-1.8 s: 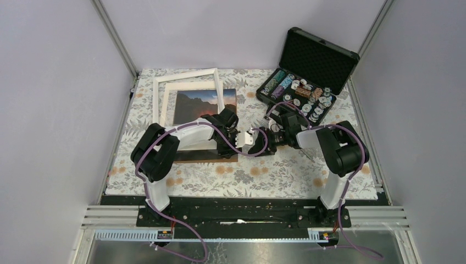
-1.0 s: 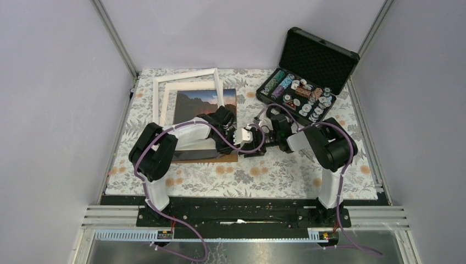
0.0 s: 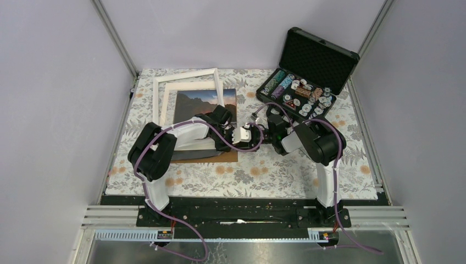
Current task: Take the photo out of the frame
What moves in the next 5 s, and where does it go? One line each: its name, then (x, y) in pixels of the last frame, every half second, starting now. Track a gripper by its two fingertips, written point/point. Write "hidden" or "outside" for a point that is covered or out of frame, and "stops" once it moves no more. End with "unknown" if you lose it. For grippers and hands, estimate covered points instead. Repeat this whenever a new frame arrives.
sunset landscape photo: (205, 123) (205, 123) (205, 124) (207, 126) (214, 128) (231, 128) (248, 122) (258, 111) (255, 111) (241, 102) (196, 49)
robot's left gripper: (228, 150)/(229, 151) (229, 145)/(229, 152) (225, 146)/(225, 160) (203, 136)/(209, 152) (189, 131)/(201, 144) (190, 131)/(202, 143) (208, 127)/(216, 144) (233, 118)/(240, 138) (238, 116)/(243, 129) (230, 105)/(230, 105) (173, 46)/(173, 46)
robot's right gripper: (232, 146)/(236, 149) (231, 145)/(234, 148) (228, 151)/(230, 152) (230, 154)/(230, 154) (234, 151)/(234, 151) (251, 141)/(251, 141) (260, 126)/(260, 126) (260, 111)/(260, 111) (260, 111)/(260, 111) (262, 104)/(260, 111) (263, 104)/(262, 110)

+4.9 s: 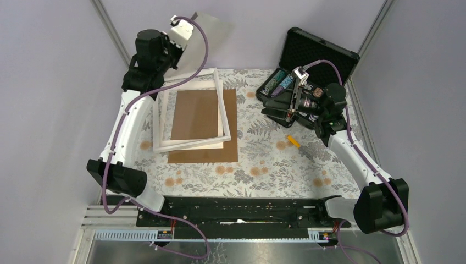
sunset landscape photo: (198, 44) (181, 84) (182, 97) (189, 102) (190, 107) (191, 109) (192, 110) (200, 111) (206, 113) stops
white picture frame: (189, 109) (189, 109) (189, 109) (189, 109) (189, 109) (189, 109) (190, 110) (198, 111) (205, 113) stops
cream mat board: (192, 115) (192, 115) (192, 115) (192, 115) (192, 115) (192, 115) (193, 115) (201, 116) (207, 117) stops
robot's left gripper: (178, 48)/(178, 48) (179, 96)/(179, 96) (189, 136)/(189, 136) (192, 124)/(192, 124) (190, 115)/(196, 132) (157, 98)/(173, 105) (149, 109)/(164, 112) (160, 114)/(170, 117) (168, 116)/(178, 122) (167, 118)/(179, 129) (159, 89)/(176, 99)
robot's right gripper: (263, 103)/(262, 110) (262, 108)/(262, 113) (261, 110)/(262, 115) (261, 112)/(262, 117) (261, 113)/(262, 118) (261, 114)/(262, 118) (260, 115)/(262, 119) (260, 115)/(262, 120) (260, 116)/(262, 121) (260, 117)/(263, 122) (262, 110)/(272, 107)

